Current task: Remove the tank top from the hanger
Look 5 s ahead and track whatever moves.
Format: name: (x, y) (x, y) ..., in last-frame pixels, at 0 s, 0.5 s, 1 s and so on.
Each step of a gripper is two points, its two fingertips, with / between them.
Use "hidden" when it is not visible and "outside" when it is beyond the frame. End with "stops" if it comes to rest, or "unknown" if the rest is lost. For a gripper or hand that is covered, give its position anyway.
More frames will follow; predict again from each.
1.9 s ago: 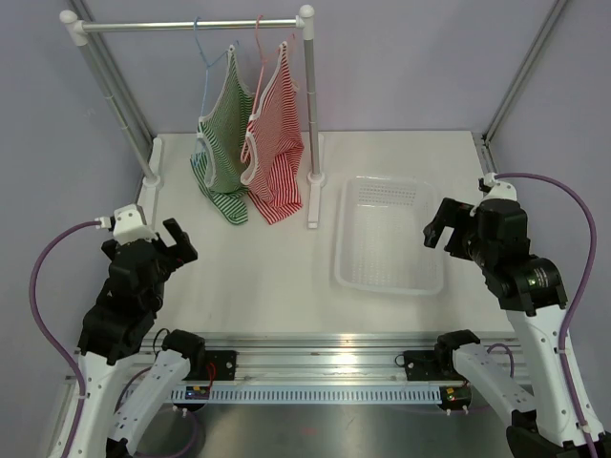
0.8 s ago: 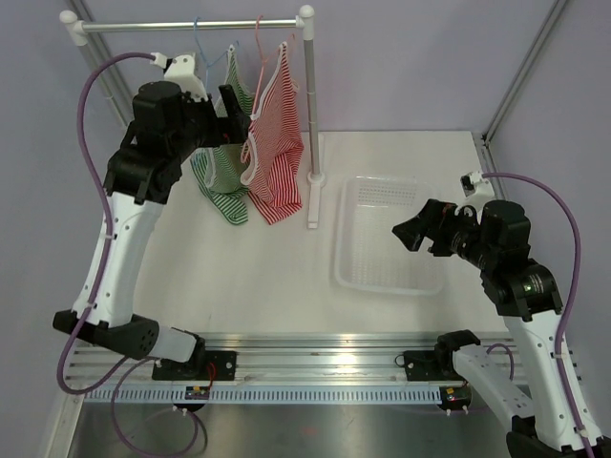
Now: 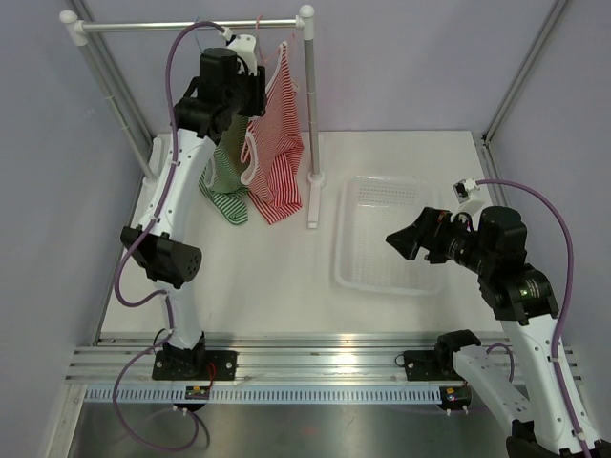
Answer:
red striped tank top: (274, 148) (273, 146) (268, 150) (266, 206) (263, 230) (263, 235) (267, 236) (275, 233) (278, 238) (280, 233) (262, 265)
pink hanger: (267, 88) (265, 85) (247, 97) (253, 188) (252, 231) (253, 239) (256, 239) (259, 237) (263, 230) (262, 214) (258, 169)
robot's left gripper: (252, 98)/(265, 100) (259, 96)/(259, 96) (240, 94)/(240, 94) (246, 199)/(246, 199) (252, 254)/(252, 254) (252, 256)/(252, 256) (249, 256)/(249, 256) (248, 254)/(248, 254) (252, 255)/(252, 255) (250, 240)/(250, 240) (254, 193)/(255, 194)
robot's right gripper: (388, 237)/(414, 237) (385, 237)/(410, 238) (383, 232)/(408, 233) (361, 206)/(378, 207) (287, 215)/(308, 211) (286, 209)/(297, 206) (297, 206)/(297, 206) (326, 184)/(326, 184) (318, 191)/(318, 191) (328, 177)/(328, 177) (289, 236)/(289, 236)

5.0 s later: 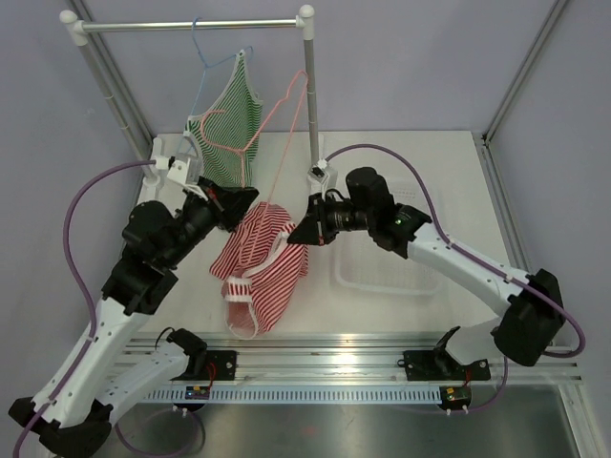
red striped tank top: (261, 268) (267, 279) (268, 279) (268, 280) (268, 280) (268, 279) (269, 277) (291, 238) (355, 215) (384, 236) (387, 246)
pink hanger: (258, 164) (239, 150) (237, 101) (246, 83) (256, 91) (261, 83) (257, 93) (258, 89) stops
robot's left gripper: (256, 189)/(256, 189) (242, 177)/(242, 177) (238, 117)/(238, 117) (245, 95)/(246, 95) (234, 103)/(269, 103) (180, 145)/(221, 140) (160, 200)/(201, 193) (151, 232)/(190, 222) (146, 231)/(185, 219) (134, 204)/(176, 192) (145, 170)/(190, 160)
robot's right gripper: (290, 239)/(290, 239) (284, 268)/(307, 256) (293, 264)/(317, 252) (298, 269)/(322, 256) (287, 291)/(311, 274) (266, 292)/(291, 272) (281, 284)/(281, 283) (291, 220)/(291, 220) (384, 157)/(385, 157) (391, 205)/(397, 204) (373, 181)/(412, 179)

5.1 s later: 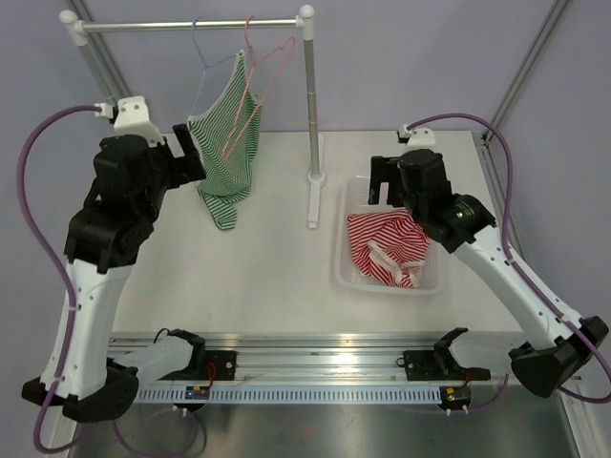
green striped tank top: (226, 142) (226, 142) (226, 143) (220, 146) (208, 147) (214, 210) (226, 242) (234, 246) (238, 244) stops
blue hanger: (212, 90) (212, 90) (210, 90) (200, 91) (182, 93) (180, 180) (224, 246) (243, 256) (244, 254) (242, 249) (252, 197)
robot's left gripper: (151, 159)/(196, 151) (159, 104)/(202, 101) (192, 93)/(207, 94) (202, 93)/(202, 93) (178, 91)/(178, 91) (174, 185)/(175, 185) (230, 253)/(230, 253) (251, 257)/(251, 257) (247, 258)/(247, 258) (242, 257)/(243, 257) (247, 214)/(247, 214)
robot's right gripper: (373, 184)/(411, 182) (351, 229)/(378, 215) (350, 256)/(371, 239) (343, 257)/(363, 243) (344, 250)/(365, 234) (331, 226)/(352, 214) (302, 237)/(320, 232) (288, 238)/(300, 235) (309, 218)/(309, 218) (309, 212)/(309, 212) (297, 201)/(297, 201)

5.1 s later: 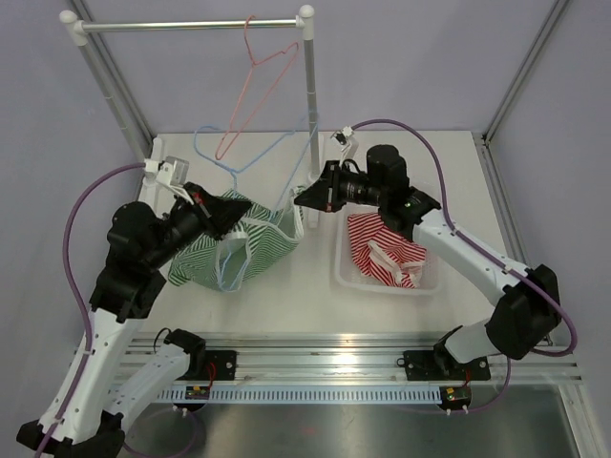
green striped tank top: (237, 241) (250, 269) (254, 279) (254, 279) (254, 279) (254, 279) (254, 279) (254, 279) (253, 277) (249, 270) (276, 246)
blue hanger: (255, 186) (239, 122) (182, 94) (170, 161) (187, 126) (198, 90) (208, 91) (211, 87) (205, 92) (213, 87) (200, 93)
robot's left gripper: (250, 201)/(250, 201) (252, 140)/(252, 140) (180, 116)/(181, 116) (176, 175)/(176, 175) (186, 109)/(186, 109) (202, 85)/(202, 85) (200, 90)/(203, 90) (175, 100)/(211, 97) (133, 169)/(175, 157) (149, 213)/(188, 202) (162, 228)/(199, 219)
robot's right gripper: (296, 200)/(296, 200) (282, 227)/(282, 227) (291, 263)/(293, 262) (274, 262)/(301, 247) (284, 280)/(308, 261) (288, 291)/(308, 272) (284, 299)/(304, 283) (272, 288)/(294, 272) (264, 307)/(284, 284) (268, 287)/(268, 287) (290, 240)/(290, 240)

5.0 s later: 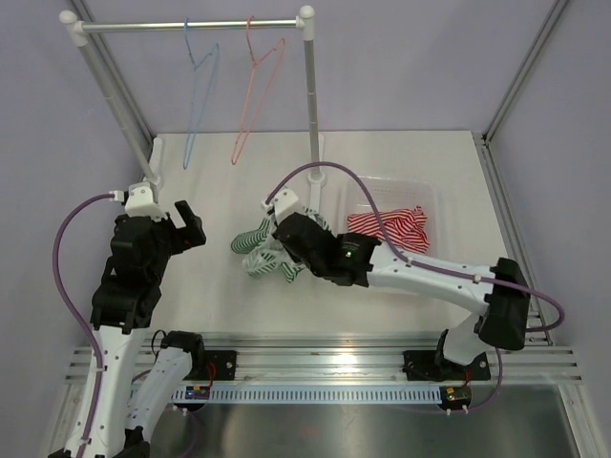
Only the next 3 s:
green striped tank top: (279, 243) (375, 191) (384, 221) (386, 227) stops
blue hanger: (199, 94) (211, 88) (207, 90) stops
robot's left gripper: (161, 227)/(199, 218) (158, 227)/(196, 218) (159, 227)/(197, 218) (155, 228)/(193, 217) (142, 223)/(181, 210) (137, 224)/(178, 212) (143, 246)/(183, 237)
robot's right gripper: (292, 233)/(292, 233) (400, 180)/(400, 180) (394, 217)/(394, 217) (379, 229)/(397, 231) (393, 187)/(429, 188) (428, 209)/(469, 211) (436, 239)/(477, 243)

